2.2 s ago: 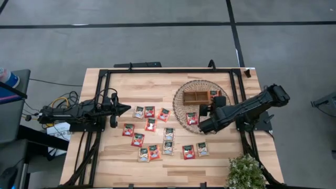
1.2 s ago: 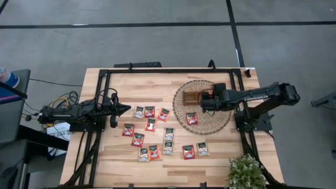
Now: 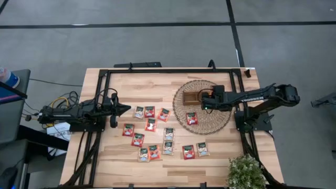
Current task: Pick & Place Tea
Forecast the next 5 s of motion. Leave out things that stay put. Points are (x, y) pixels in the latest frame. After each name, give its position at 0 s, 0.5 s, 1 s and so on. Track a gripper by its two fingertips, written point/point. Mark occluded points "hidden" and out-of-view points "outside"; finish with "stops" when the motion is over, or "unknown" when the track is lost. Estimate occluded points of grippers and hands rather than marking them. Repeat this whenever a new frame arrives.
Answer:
robot's right gripper: (215, 92)/(215, 92) (214, 92)/(214, 92) (214, 93)/(214, 93) (213, 93)/(214, 93) (213, 93)/(216, 93) (211, 92)/(216, 92) (212, 94)/(217, 93) (213, 92)/(218, 91) (202, 103)/(206, 101) (195, 119)/(198, 117) (208, 114)/(210, 112)

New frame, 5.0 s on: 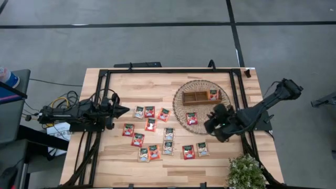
robot's left gripper: (129, 110)/(129, 110) (133, 111)/(133, 111) (153, 111)/(153, 111) (160, 111)/(160, 111) (157, 115)/(157, 115) (165, 114)/(165, 114) (166, 113)/(166, 113) (166, 101)/(166, 101) stops
robot's right gripper: (208, 114)/(210, 112) (220, 107)/(220, 106) (220, 107)/(220, 107) (223, 100)/(223, 100) (228, 97)/(228, 97) (228, 97)/(228, 97) (228, 97)/(228, 97) (228, 97)/(228, 97) (227, 100)/(227, 100) (227, 104)/(227, 104) (227, 104)/(227, 104)

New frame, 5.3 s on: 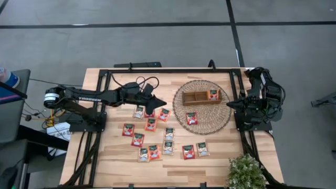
robot's left gripper: (167, 103)/(167, 103) (167, 103)/(167, 103) (172, 103)/(172, 103) (175, 108)/(175, 108) (174, 109)/(174, 109) (177, 112)/(177, 112) (178, 112)/(178, 112) (176, 116)/(176, 116) (172, 114)/(177, 117) (167, 117)/(172, 120) (161, 113)/(166, 116)

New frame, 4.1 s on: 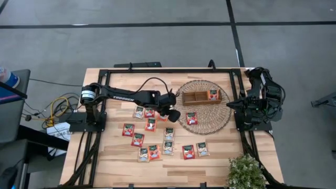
robot's left gripper: (170, 115)/(175, 118) (165, 116)/(170, 119) (161, 112)/(167, 115) (164, 111)/(170, 114) (164, 110)/(169, 113) (165, 113)/(174, 117) (163, 109)/(172, 113) (161, 112)/(170, 115) stops

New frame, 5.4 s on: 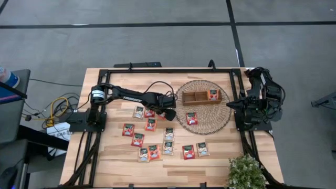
orange tea bag: (163, 113) (163, 113) (163, 112) (163, 112) hidden hidden hidden (200, 93) (203, 94) (203, 95) (200, 99)
robot's left gripper: (160, 110)/(167, 115) (161, 110)/(166, 114) (162, 111)/(165, 113) (164, 111)/(165, 111) (180, 99)/(181, 99) (194, 92)/(195, 93) (197, 91)/(198, 92) (199, 89)/(200, 89) (201, 90)/(202, 91) (199, 89)/(199, 90) (195, 95)/(195, 96)
robot's right gripper: (227, 105)/(227, 104) (227, 105)/(227, 104) (227, 105)/(227, 104) (227, 105)/(227, 104) (227, 105)/(227, 104) (227, 105)/(227, 105) (227, 104)/(227, 104) (227, 104)/(226, 100) (219, 104)/(221, 99) (204, 102)/(207, 97) (204, 98)/(207, 94)

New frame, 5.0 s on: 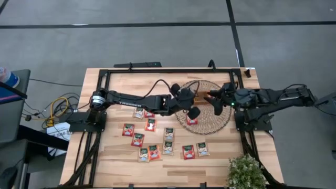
orange tea bag: (200, 99) (201, 99) (200, 99) (200, 99) (200, 99) (200, 99) (200, 99) (200, 99) (205, 97) (212, 95) hidden
robot's left gripper: (195, 95)/(195, 96) (196, 98)/(197, 99) (194, 100)/(194, 101) (194, 101)/(194, 102) (194, 101)/(194, 102) (194, 101)/(194, 102) (194, 101)/(195, 102) (194, 100)/(195, 103) (188, 93)/(190, 100) (182, 98)/(185, 104) (177, 101)/(182, 107)
robot's right gripper: (204, 98)/(207, 94) (200, 101)/(203, 97) (199, 101)/(201, 97) (195, 102)/(198, 98) (195, 102)/(197, 99) (195, 100)/(196, 99) (195, 99)/(195, 99) (196, 99)/(196, 99) (201, 99)/(201, 99) (218, 91)/(218, 91) (215, 90)/(215, 90)

